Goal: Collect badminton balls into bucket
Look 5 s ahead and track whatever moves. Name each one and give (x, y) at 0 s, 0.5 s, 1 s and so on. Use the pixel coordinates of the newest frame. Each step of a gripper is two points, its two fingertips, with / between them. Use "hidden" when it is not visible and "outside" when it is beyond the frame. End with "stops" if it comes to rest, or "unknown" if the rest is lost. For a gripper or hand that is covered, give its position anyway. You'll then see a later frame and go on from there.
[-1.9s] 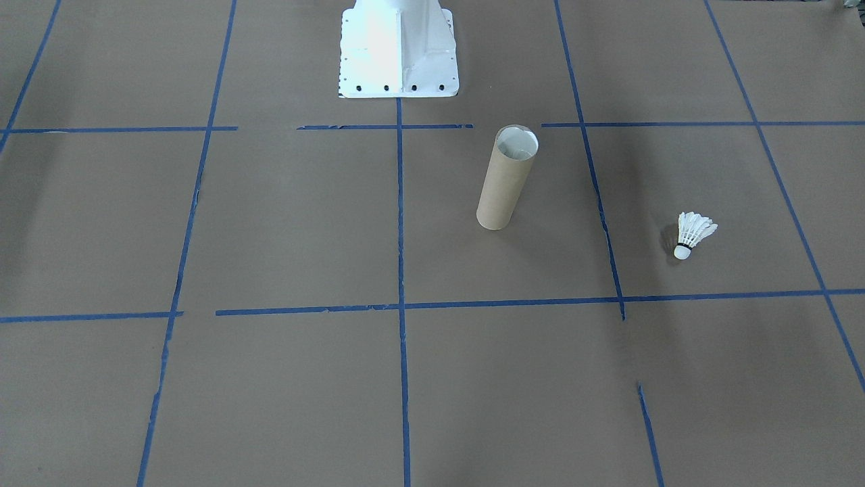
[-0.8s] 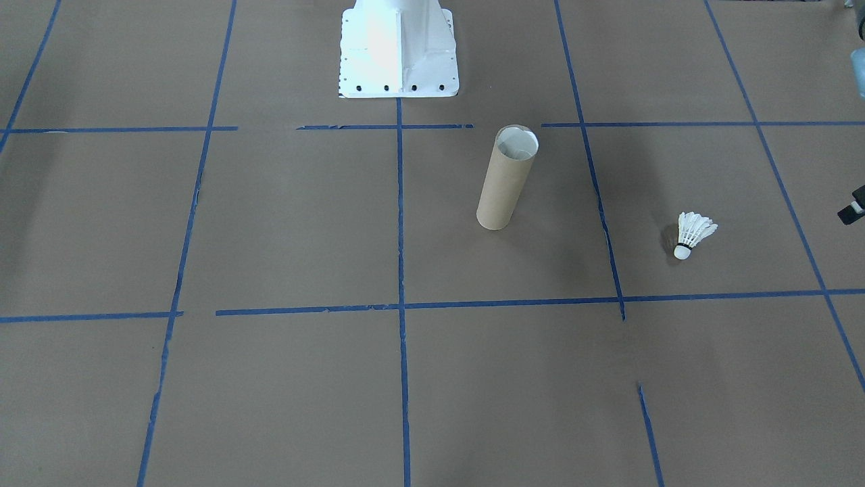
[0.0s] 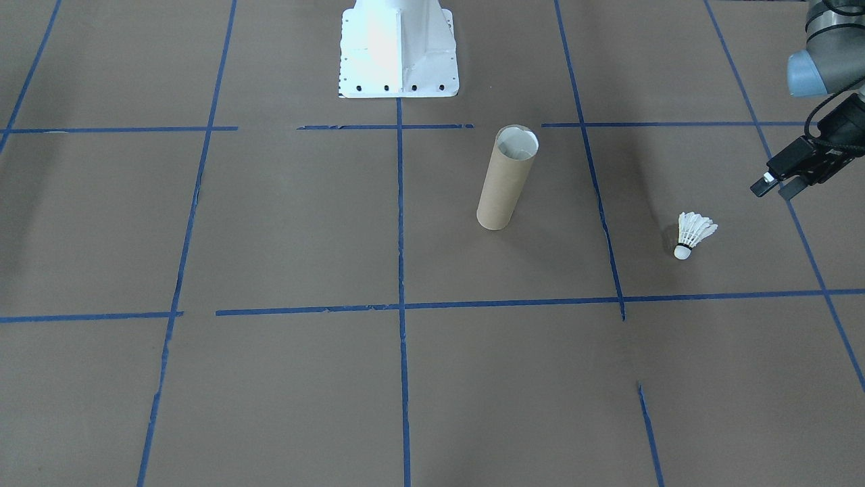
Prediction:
white feather shuttlecock: (693, 234) (693, 234) (693, 234) (693, 234) (693, 234) (693, 234) (693, 234) (693, 234) (691, 218) (687, 194) (669, 162)
black two-finger gripper: (755, 191)/(784, 195) (727, 200)/(752, 202) (699, 209)/(720, 210) (695, 216)/(710, 218) (695, 223)/(705, 226) (694, 229)/(700, 233) (690, 230)/(695, 234) (687, 232)/(691, 235) (683, 216)/(687, 219) (679, 192)/(683, 195) (660, 159)/(664, 162)

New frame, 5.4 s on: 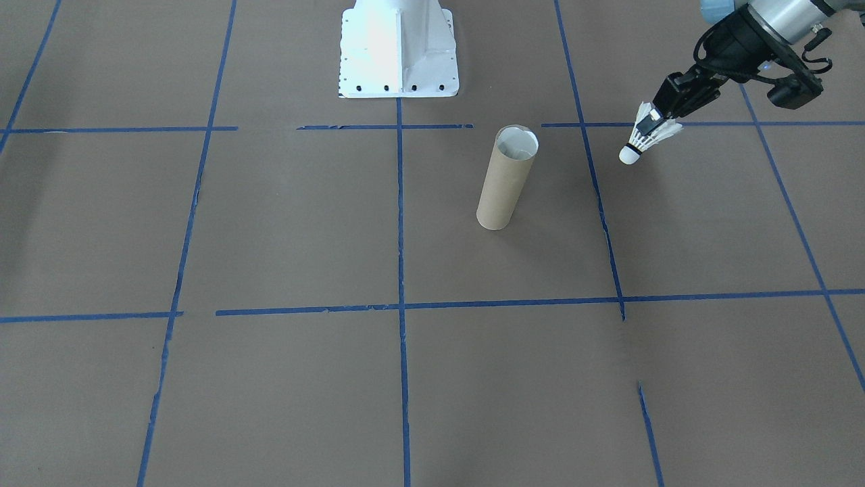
white feather shuttlecock: (649, 133) (616, 118) (583, 103) (554, 95) (537, 105) (538, 110) (542, 115) (542, 119) (531, 118) (525, 126) (520, 136)
black two-finger gripper: (639, 129)/(643, 133) (603, 114)/(607, 117) (567, 99)/(571, 101) (535, 92)/(539, 93) (516, 106)/(520, 106) (517, 111)/(522, 111) (520, 116)/(525, 116) (520, 119)/(525, 119) (510, 119)/(515, 118) (498, 122)/(522, 123) (486, 125)/(531, 130)

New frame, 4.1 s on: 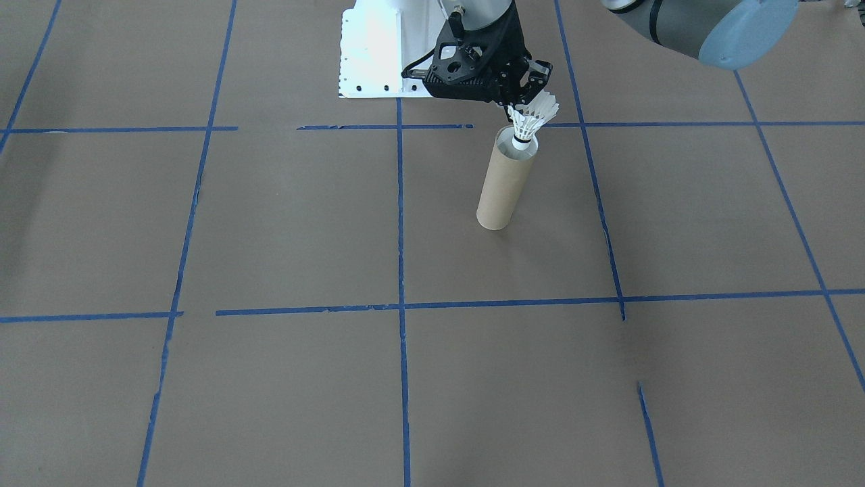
white feather shuttlecock: (530, 118) (524, 128) (519, 138) (515, 145) stops
black two-finger gripper: (508, 119)/(514, 118) (496, 122)/(523, 124) (484, 125)/(533, 131) (495, 139)/(560, 150) (564, 182)/(631, 200) (632, 225)/(702, 250) outside outside outside outside outside

